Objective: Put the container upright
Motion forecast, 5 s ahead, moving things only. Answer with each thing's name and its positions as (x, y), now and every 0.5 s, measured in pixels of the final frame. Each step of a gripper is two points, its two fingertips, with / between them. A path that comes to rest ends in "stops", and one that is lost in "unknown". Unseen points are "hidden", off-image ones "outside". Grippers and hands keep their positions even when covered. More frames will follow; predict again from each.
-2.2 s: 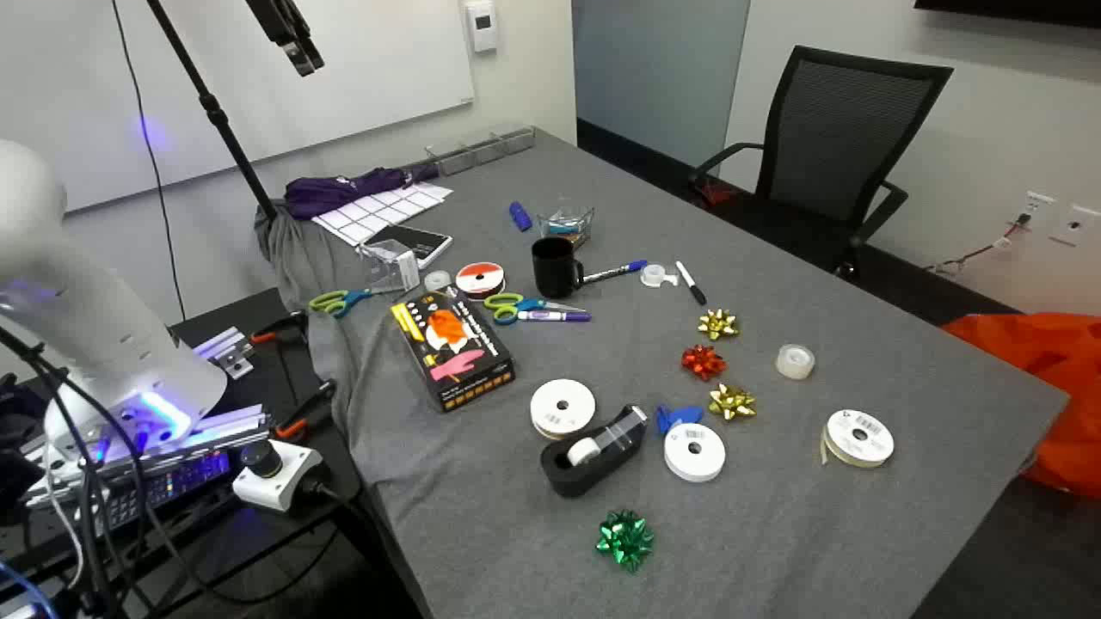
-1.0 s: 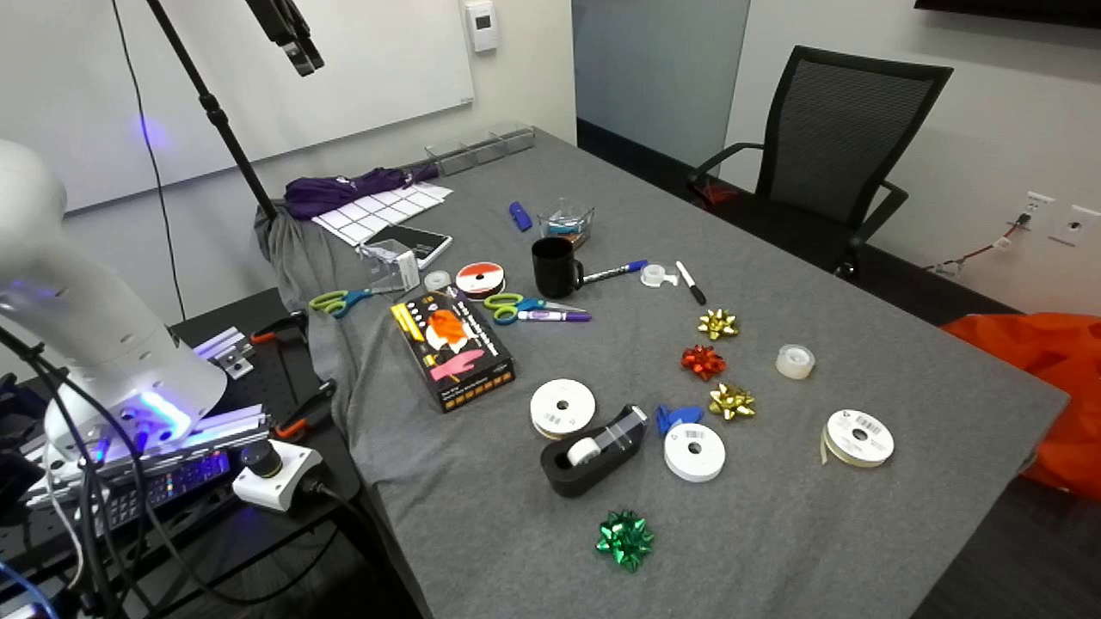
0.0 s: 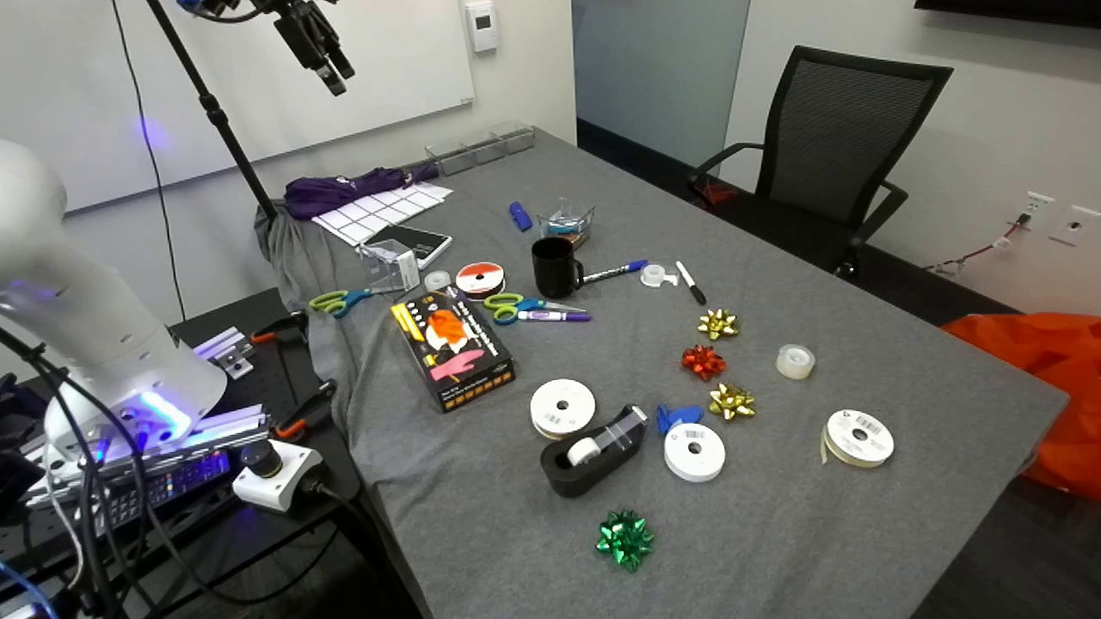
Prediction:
gripper: (341, 86)/(349, 72) (360, 120)/(368, 99) (389, 137)/(389, 106) (399, 172)/(404, 142) (346, 193)/(364, 169) (342, 193)/(361, 169) (370, 176)/(391, 143) (367, 208)/(403, 179) (370, 221)/(402, 193) (367, 243)/(398, 217) (370, 255)/(400, 229)

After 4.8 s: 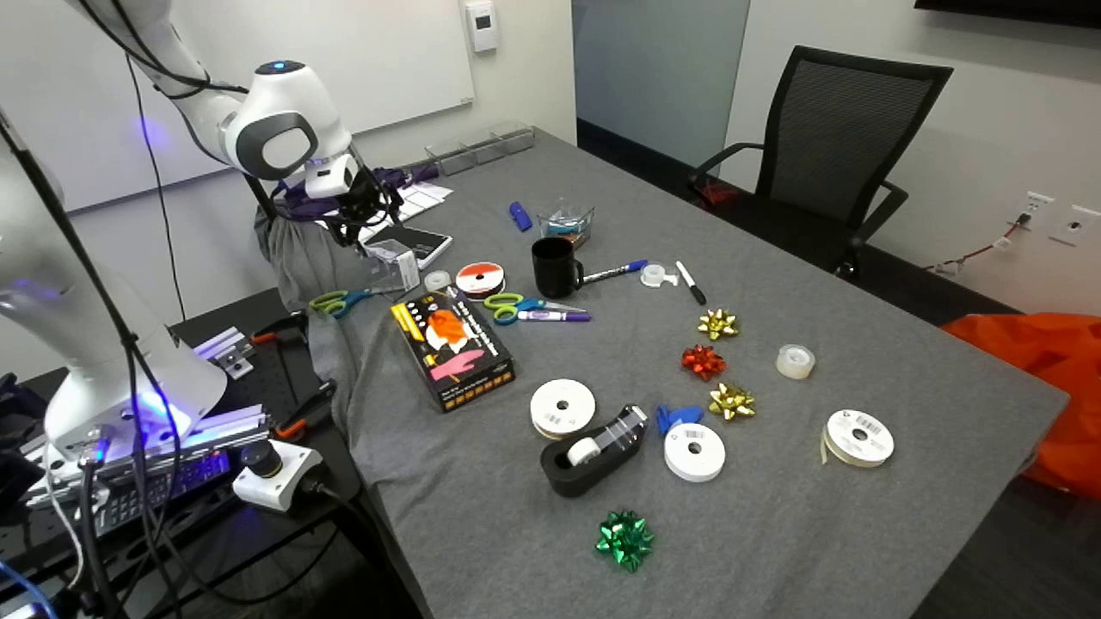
clear plastic container: (391, 267) (391, 266) (397, 263) (397, 263) (397, 263) (397, 263) (400, 261) (401, 259) (401, 257) (399, 244) (398, 214)
gripper: (366, 251)/(397, 225) (379, 256)/(407, 228) (398, 240)/(421, 207) (387, 253)/(412, 221) (374, 261)/(398, 230) (377, 257)/(399, 225) (395, 252)/(410, 231) (408, 245)/(412, 239) (410, 238)/(412, 236) (404, 229)/(405, 228) (403, 201)/(404, 199)

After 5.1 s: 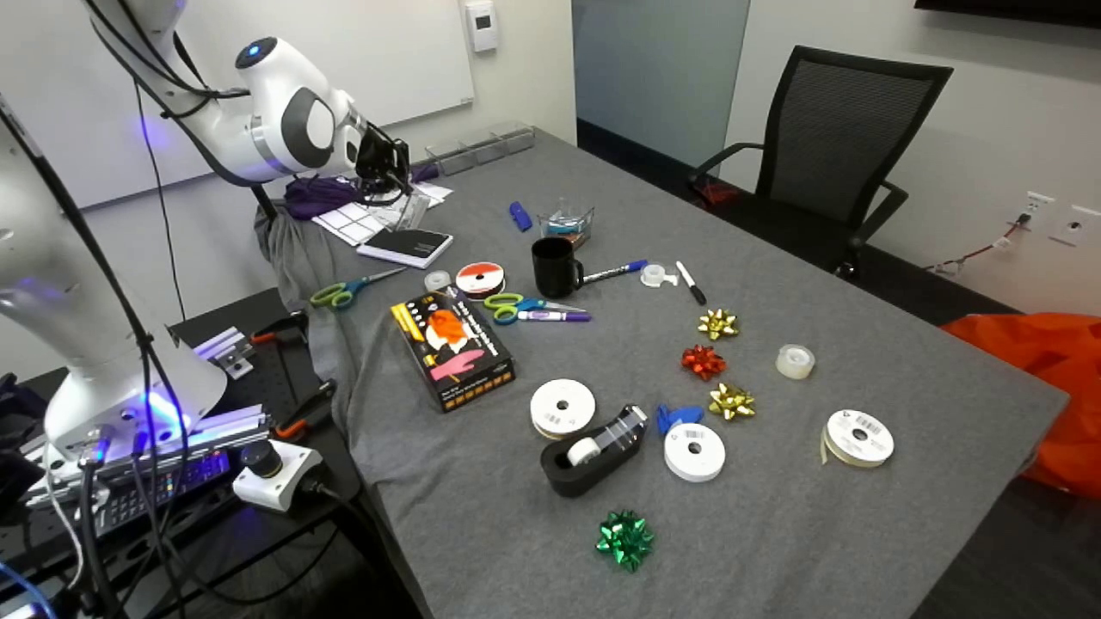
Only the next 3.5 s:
clear plastic container: (397, 206) (401, 217) (396, 213) (404, 213) (429, 222) (468, 229) (500, 239) (494, 242)
gripper: (406, 190)/(407, 188) (408, 211)/(410, 210) (410, 195)/(412, 195) (411, 206)/(413, 206) (447, 211)/(450, 212) (481, 214)/(483, 214) (522, 194)/(546, 197) (539, 168)/(579, 158)

